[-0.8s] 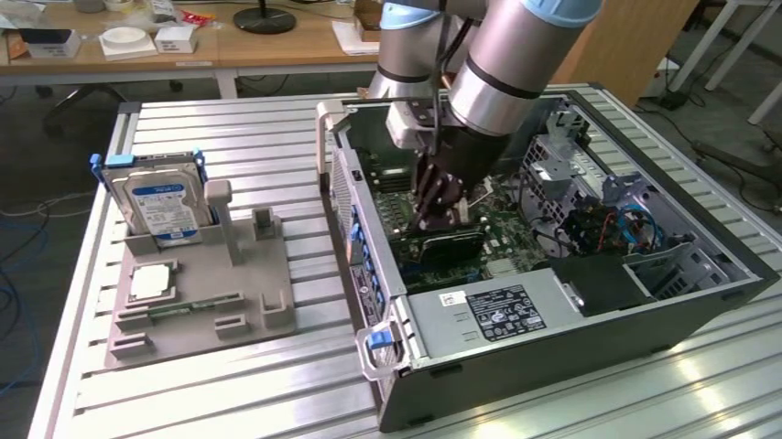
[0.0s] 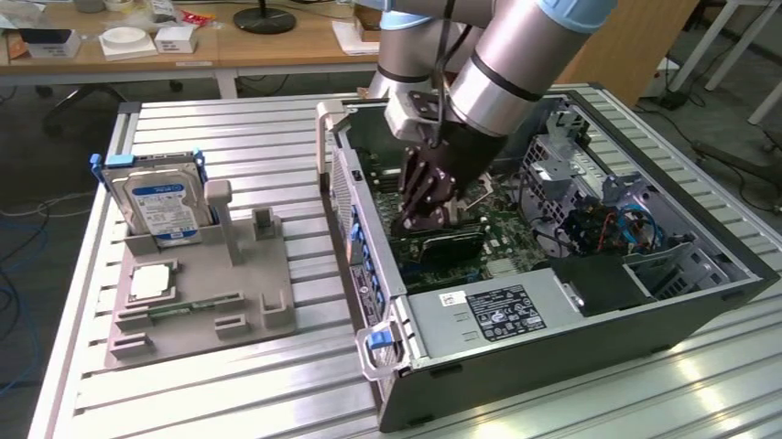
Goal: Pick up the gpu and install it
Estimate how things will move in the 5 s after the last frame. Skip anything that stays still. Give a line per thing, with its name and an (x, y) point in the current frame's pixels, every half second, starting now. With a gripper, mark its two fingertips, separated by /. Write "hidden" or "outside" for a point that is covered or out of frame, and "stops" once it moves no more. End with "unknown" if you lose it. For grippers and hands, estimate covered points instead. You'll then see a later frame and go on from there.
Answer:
gripper: (399, 236)/(399, 236) (392, 235)/(392, 235) (391, 235)/(391, 235) (388, 231)/(388, 231) (387, 231)/(387, 231) (383, 231)/(384, 231) (384, 232)/(384, 233) (390, 232)/(390, 232) (390, 229)/(390, 230) (386, 227)/(386, 227) (382, 226)/(382, 226)

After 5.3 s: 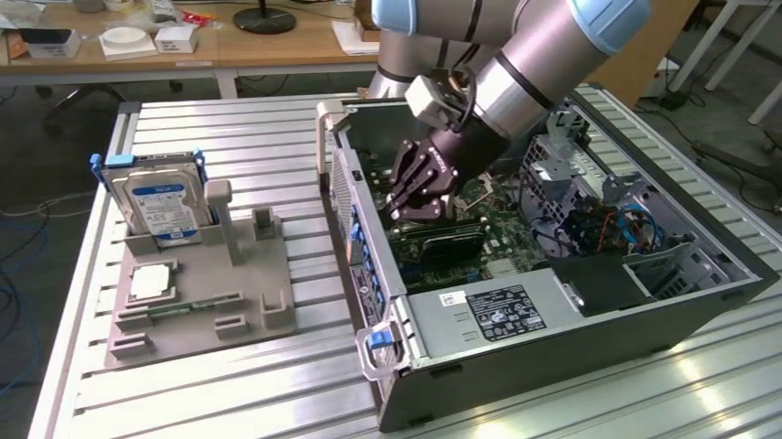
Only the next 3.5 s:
gripper: (382, 228)/(382, 228) (382, 229)/(382, 229) (382, 231)/(382, 231) (390, 228)/(390, 228) (392, 229)/(393, 229) (401, 231)/(401, 231) (407, 232)/(407, 232) (407, 233)/(407, 233)

